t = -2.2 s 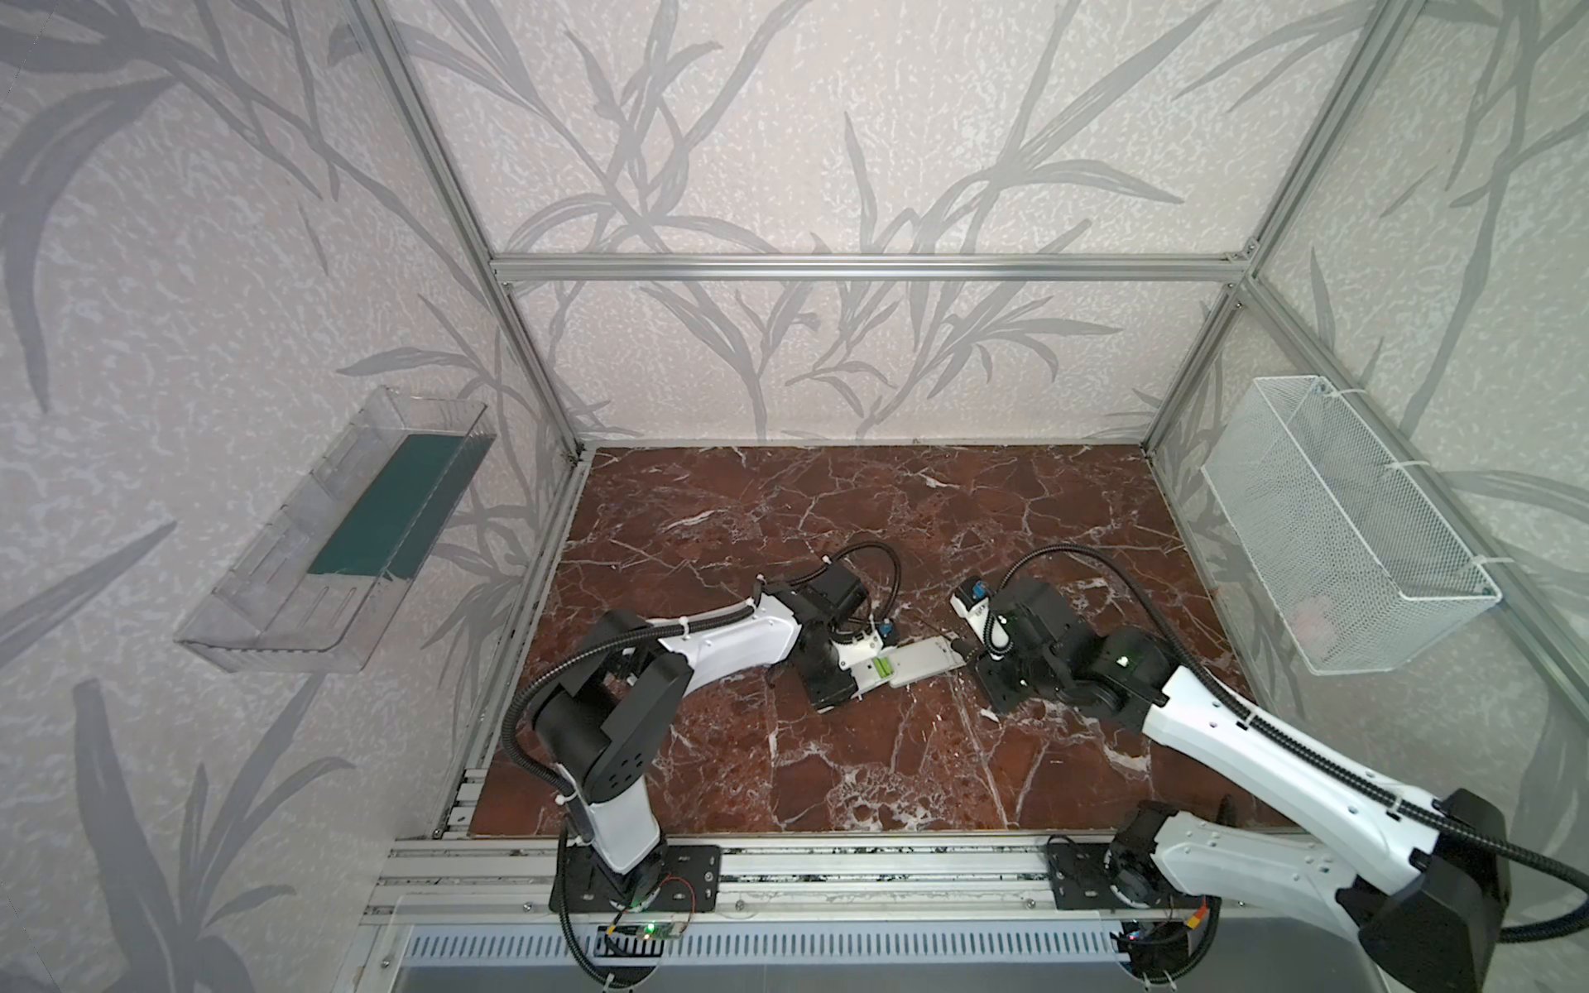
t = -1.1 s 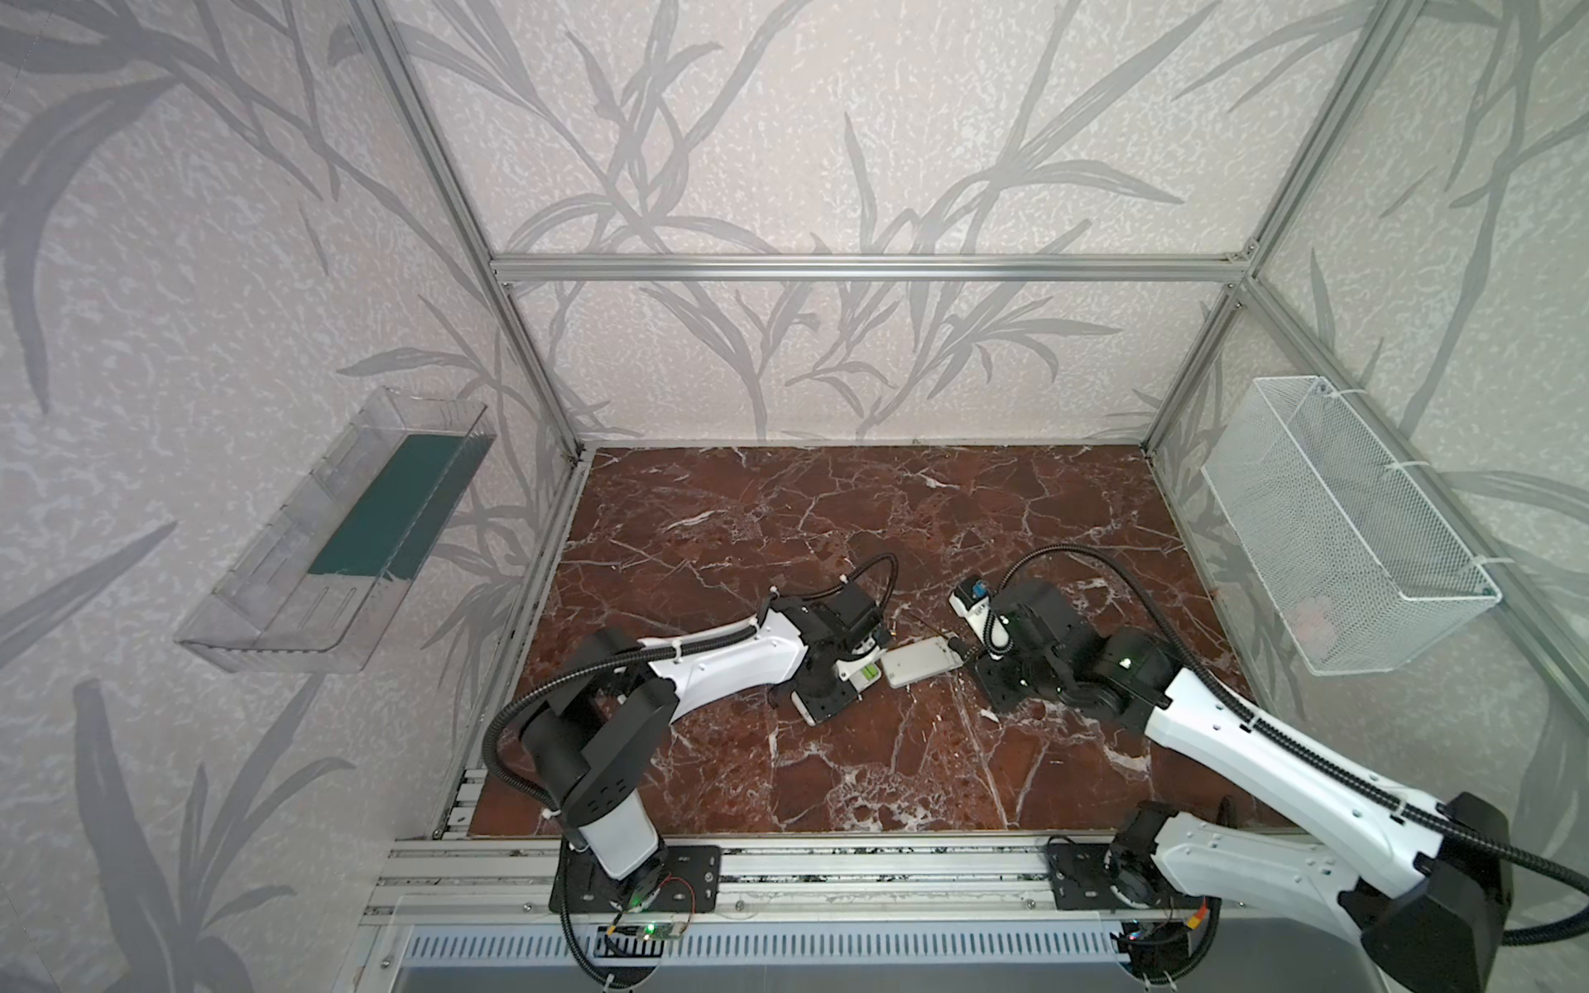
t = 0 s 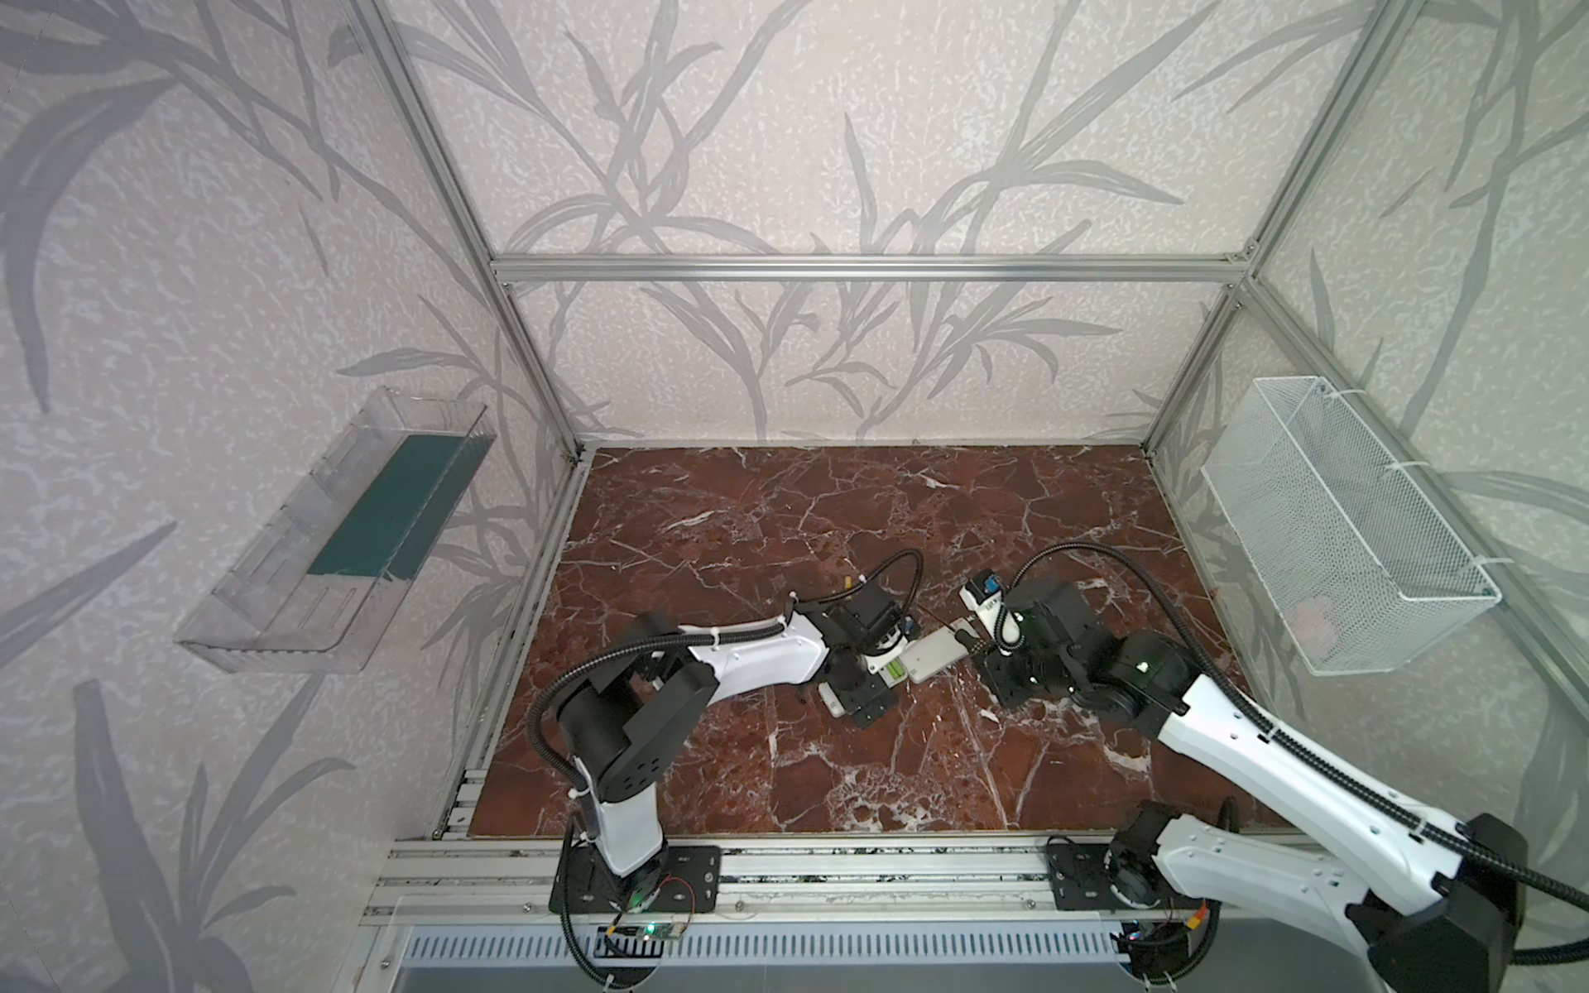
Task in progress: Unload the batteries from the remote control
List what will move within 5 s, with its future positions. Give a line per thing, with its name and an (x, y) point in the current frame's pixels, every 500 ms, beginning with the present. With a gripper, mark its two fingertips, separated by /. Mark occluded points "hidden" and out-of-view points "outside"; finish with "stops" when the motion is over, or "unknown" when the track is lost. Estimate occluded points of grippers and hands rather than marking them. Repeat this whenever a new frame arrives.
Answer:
black and yellow screwdriver: (991, 660) (979, 667) (967, 674) (956, 680) stops
robot's right gripper: (973, 658)/(986, 649) (971, 661)/(983, 652) (970, 677)/(979, 664) (966, 694)/(974, 681) stops

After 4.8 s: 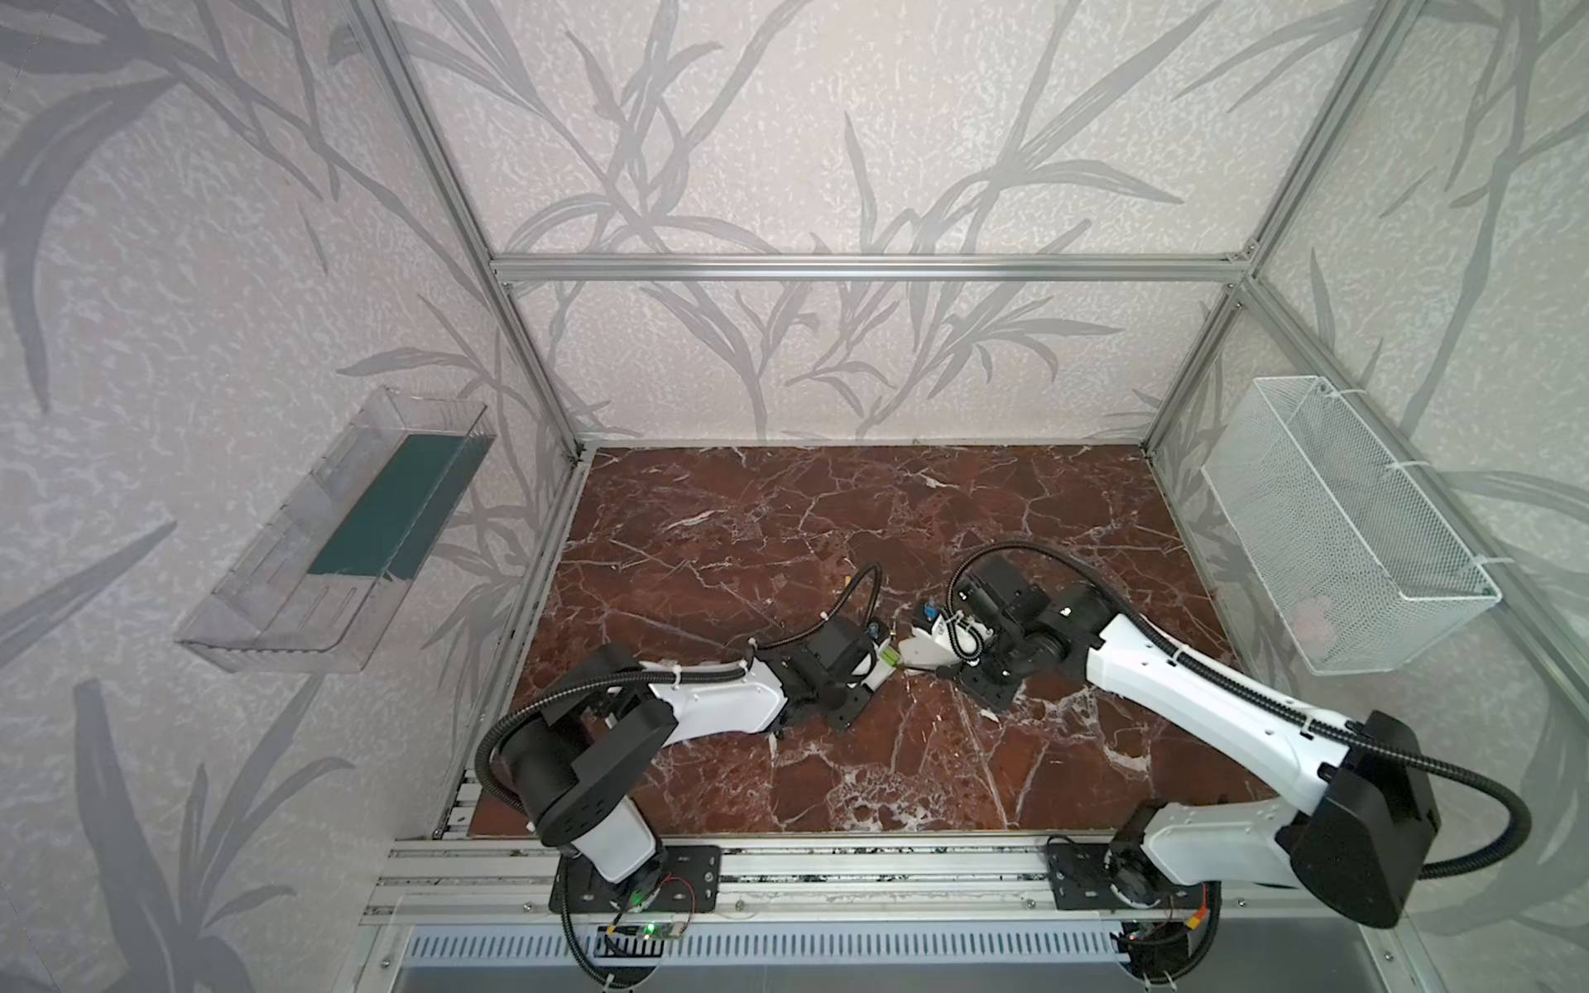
black and yellow screwdriver: (951, 673) (951, 673) (948, 688) (944, 698) (941, 706) (941, 710) (940, 710) (939, 710) (938, 710) (941, 710) (950, 719)
green battery: (889, 658) (889, 658) (889, 658) (889, 655) (886, 653) (886, 653) (885, 652) (882, 648) (894, 659) (952, 761) (964, 809)
robot's right gripper: (959, 688)/(966, 674) (959, 690)/(966, 676) (958, 703)/(967, 691) (952, 717)/(963, 705) (952, 733)/(962, 721) (951, 735)/(961, 724) (949, 737)/(959, 726) (943, 733)/(954, 723) (931, 723)/(942, 712) (936, 711)/(947, 702) (940, 730)/(951, 721)

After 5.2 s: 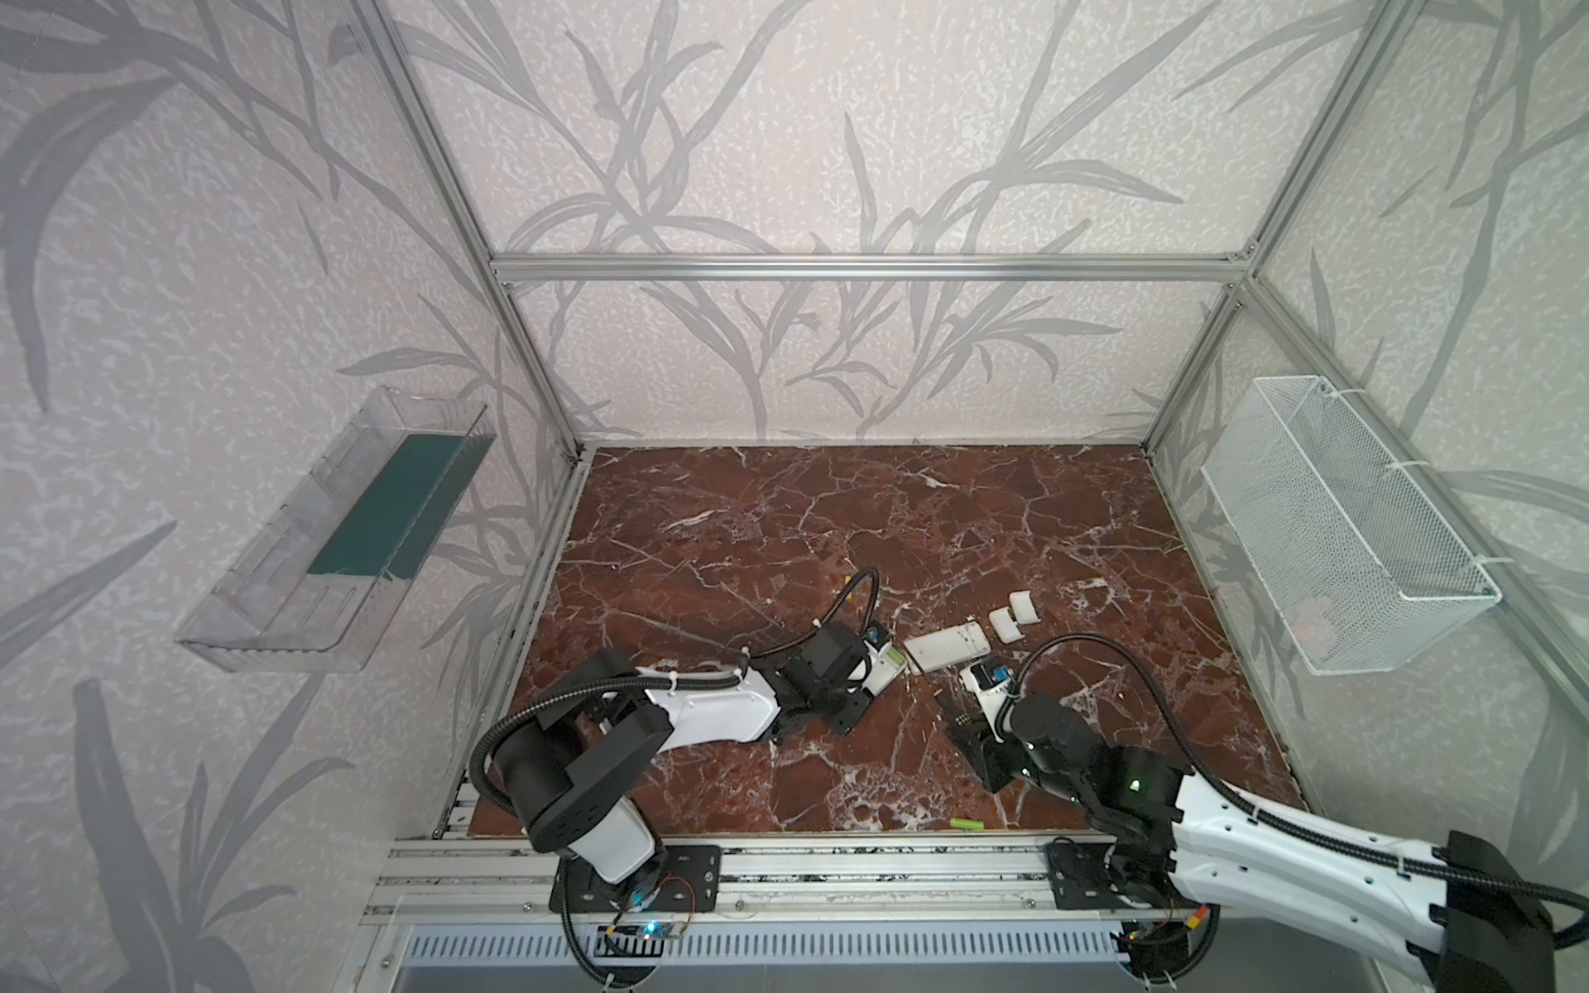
robot's right gripper: (949, 732)/(960, 724) (943, 730)/(955, 721) (957, 749)/(969, 740) (956, 749)/(968, 741) (943, 740)/(956, 733) (937, 738)/(951, 732) (928, 733)/(942, 728) (925, 736)/(940, 731) stops

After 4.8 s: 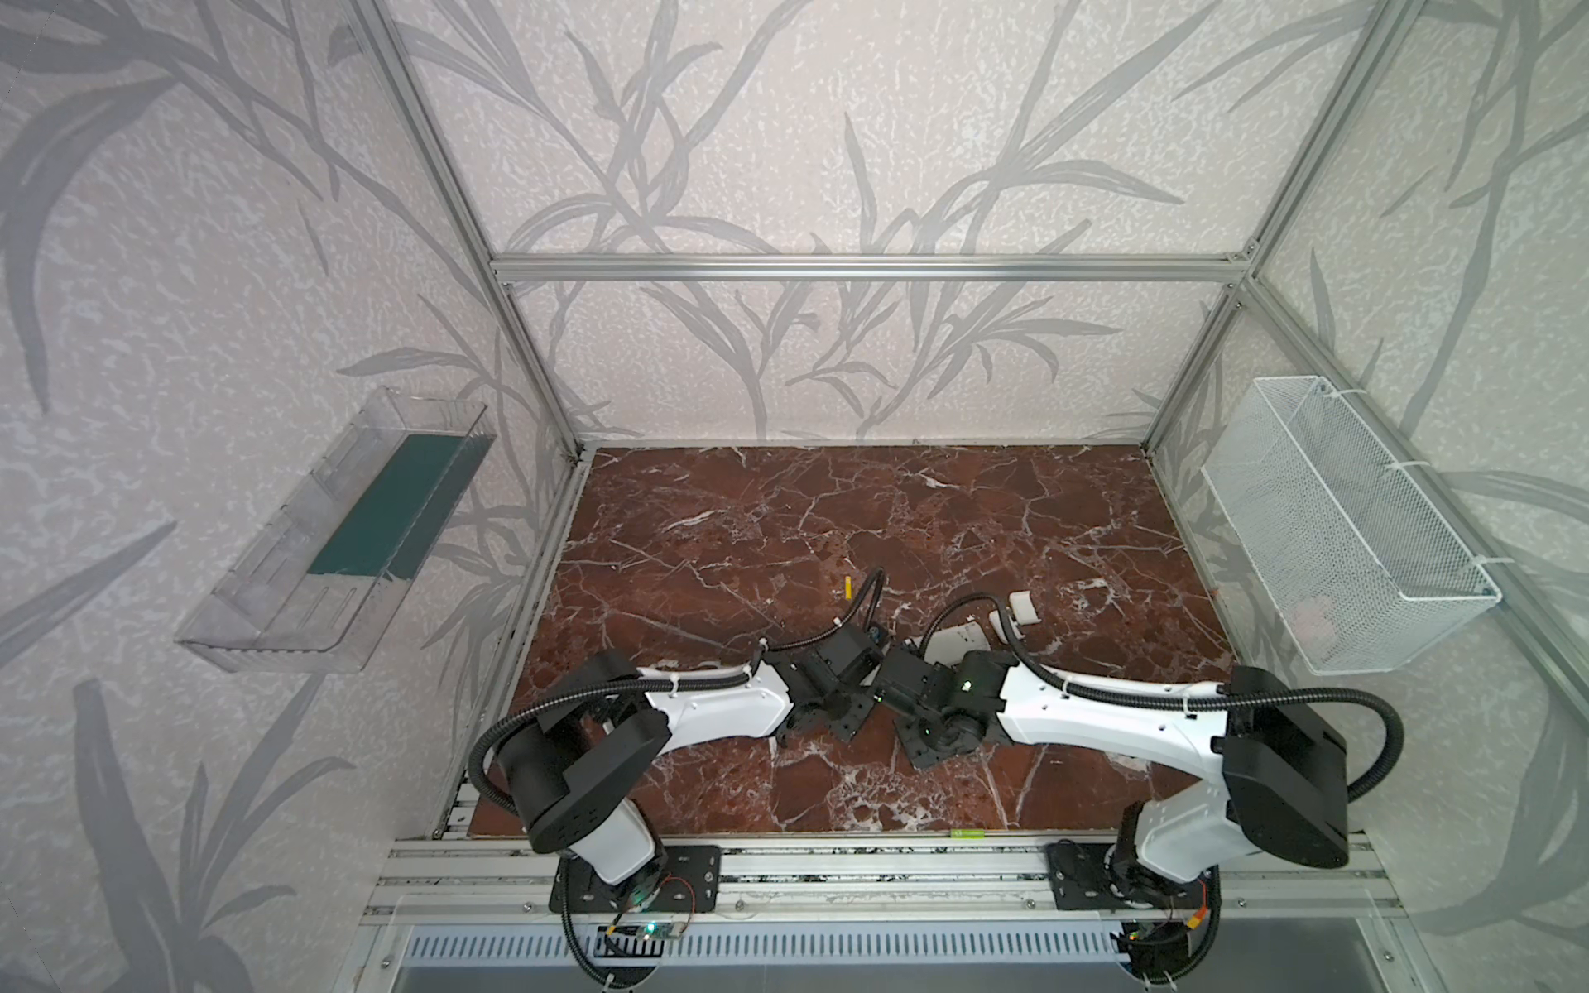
robot's left gripper: (845, 694)/(869, 714) (846, 695)/(869, 715) (848, 697)/(871, 717) (837, 687)/(883, 725) (806, 580)/(861, 597) (781, 489)/(829, 488) (786, 480)/(824, 470) (791, 482)/(826, 468) (777, 486)/(808, 466) (755, 488)/(784, 464) (754, 473)/(792, 457)
robot's right gripper: (918, 741)/(932, 735) (915, 736)/(930, 730) (925, 729)/(939, 723) (944, 706)/(959, 702) (955, 713)/(976, 708) (937, 704)/(976, 694) (930, 712)/(968, 702) (926, 712)/(964, 702) (923, 709)/(961, 698) (924, 711)/(962, 700) (962, 619)/(1020, 612)

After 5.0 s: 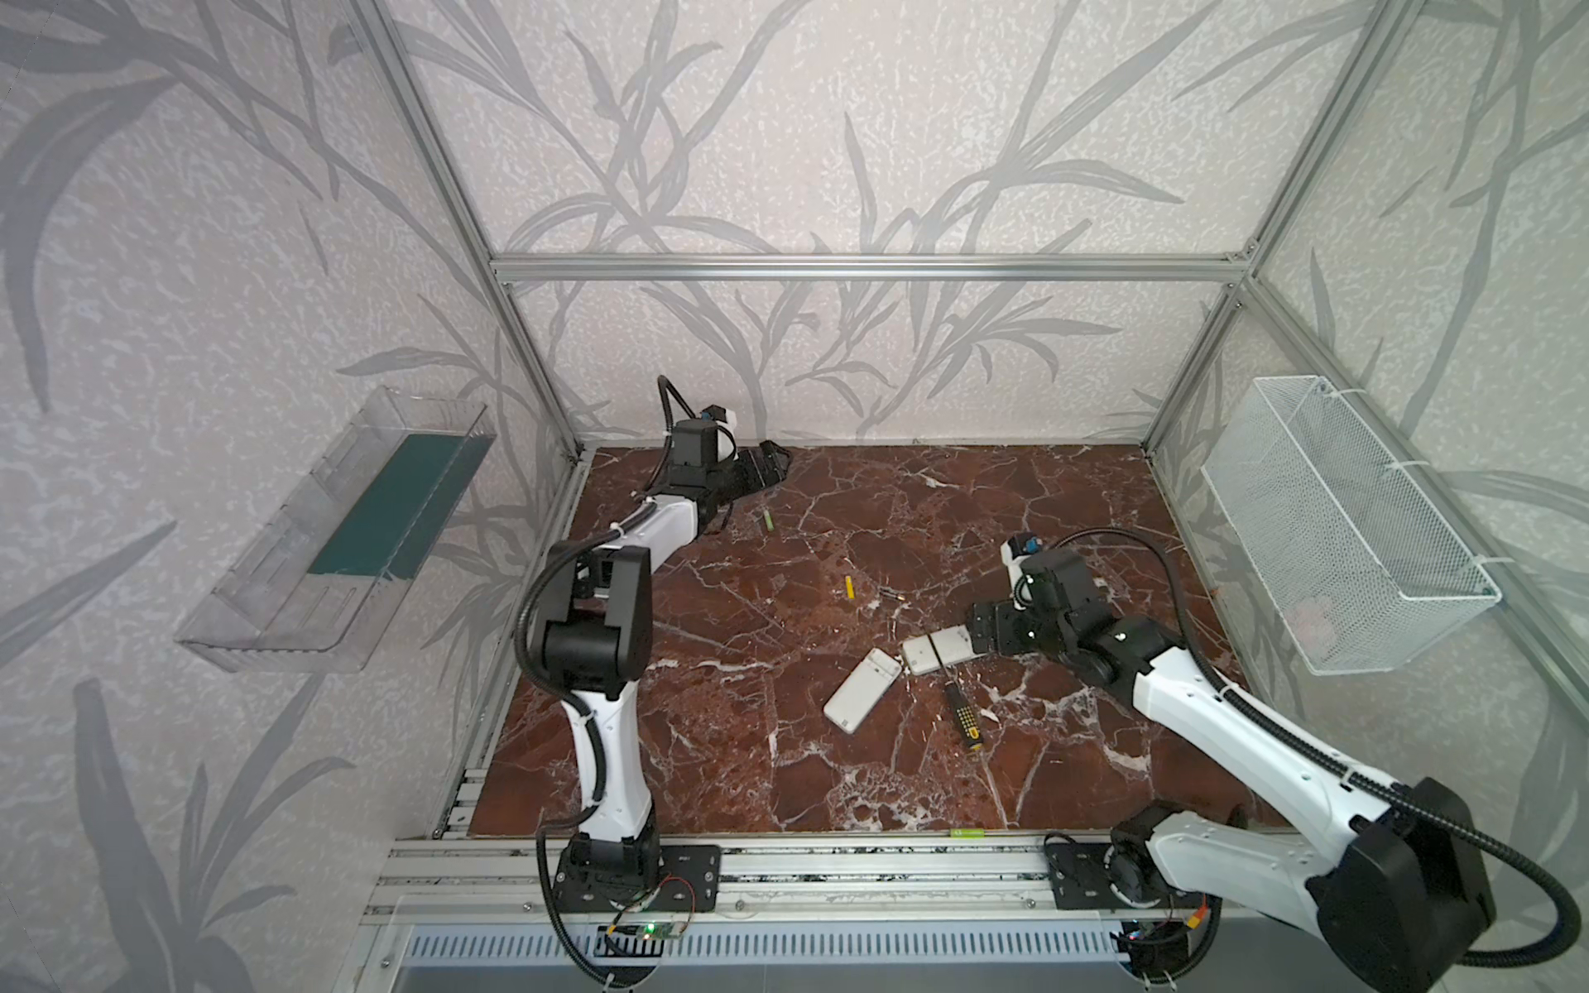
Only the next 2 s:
robot's left gripper: (753, 470)/(792, 456) (696, 531)/(752, 530) (654, 547)/(713, 540) (632, 569)/(693, 563) (613, 590)/(672, 578)
robot's right gripper: (967, 614)/(1026, 607) (1024, 589)/(1082, 588) (1012, 595)/(1068, 587) (1012, 582)/(1068, 573) (1012, 582)/(1068, 573)

